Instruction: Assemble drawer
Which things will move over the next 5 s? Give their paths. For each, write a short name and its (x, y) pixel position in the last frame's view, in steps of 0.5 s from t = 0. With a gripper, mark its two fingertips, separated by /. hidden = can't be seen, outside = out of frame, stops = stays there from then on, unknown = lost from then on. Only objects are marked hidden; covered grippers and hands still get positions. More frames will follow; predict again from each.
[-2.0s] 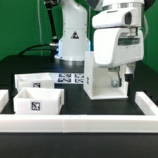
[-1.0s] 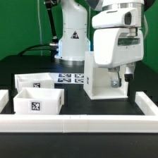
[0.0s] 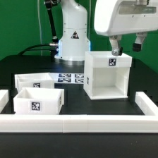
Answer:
white drawer housing: (107, 75) (107, 75) (107, 75) (107, 75) (107, 75) (107, 75) (107, 75) (106, 76) (104, 78) (107, 83) (110, 89)
gripper: (119, 54)/(135, 51) (112, 46)/(133, 45) (110, 45)/(132, 44) (110, 47)/(131, 47) (114, 51)/(135, 50) (112, 58)/(132, 58) (116, 59)/(129, 59) (122, 59)/(123, 59) (121, 60)/(122, 60) (124, 65)/(126, 65) (128, 70)/(130, 70)

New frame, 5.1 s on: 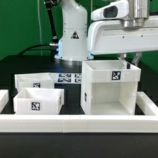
white drawer housing: (110, 90) (112, 92) (113, 92) (110, 90) (110, 89) (114, 89) (117, 88) (120, 88) (126, 88) (128, 90) (130, 91)
gripper: (129, 71)/(131, 71) (132, 73)/(133, 72) (133, 72)/(135, 72) (133, 72)/(135, 72) (134, 72)/(136, 71) (134, 71)/(135, 71) (134, 70)/(136, 70) (131, 71)/(132, 71) (133, 71)/(134, 71) (137, 75)/(138, 75) (140, 77)/(141, 77)

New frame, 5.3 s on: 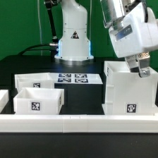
gripper: (138, 76)/(143, 76) (126, 58)/(144, 55) (123, 53)/(143, 49) (106, 55)/(135, 50) (96, 56)/(124, 51) (54, 64)/(81, 60) (45, 81)/(72, 79) (45, 84)/(72, 82) (43, 97)/(69, 96) (42, 104)/(67, 104) (51, 104)/(59, 104)

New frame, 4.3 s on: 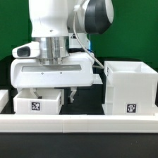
white drawer with knob: (39, 102) (37, 102) (35, 102) (35, 101) (39, 96) (44, 95) (51, 97) (59, 98) (66, 99) (68, 100) (69, 101)
gripper: (41, 103)/(67, 102) (45, 104)/(66, 104) (54, 104)/(56, 104) (54, 104)/(56, 104) (57, 94)/(59, 94) (57, 95)/(58, 95) (61, 96)/(62, 95) (63, 96)/(64, 96) (64, 96)/(64, 96) (72, 97)/(73, 97) (60, 98)/(60, 97)

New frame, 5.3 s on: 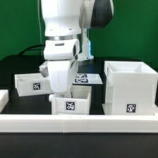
white drawer with knob: (71, 101) (75, 103) (92, 105) (92, 105) (92, 105) (93, 105) (94, 105) (94, 105) (95, 105) (96, 105) (96, 106)
gripper: (67, 99)/(67, 98) (70, 100)/(71, 99) (83, 103)/(83, 102) (85, 103)/(85, 102) (84, 103)/(84, 102) (84, 103)/(84, 102) (84, 103)/(84, 102) (84, 103)/(83, 102) (83, 103)/(83, 102) (86, 102)/(86, 102) (86, 103)/(86, 102)

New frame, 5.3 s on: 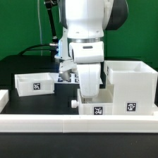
white drawer with knob: (97, 106) (97, 106) (97, 106) (97, 106) (97, 106) (103, 106) (110, 105) (118, 104) (125, 103) (125, 104) (125, 105)
gripper: (88, 105)/(86, 97) (89, 97)/(86, 89) (72, 85)/(71, 78) (62, 101)/(61, 91) (69, 111)/(68, 100) (81, 113)/(79, 102) (84, 114)/(81, 103) (100, 114)/(95, 103) (102, 114)/(98, 103) (75, 107)/(76, 97) (69, 91)/(73, 85)

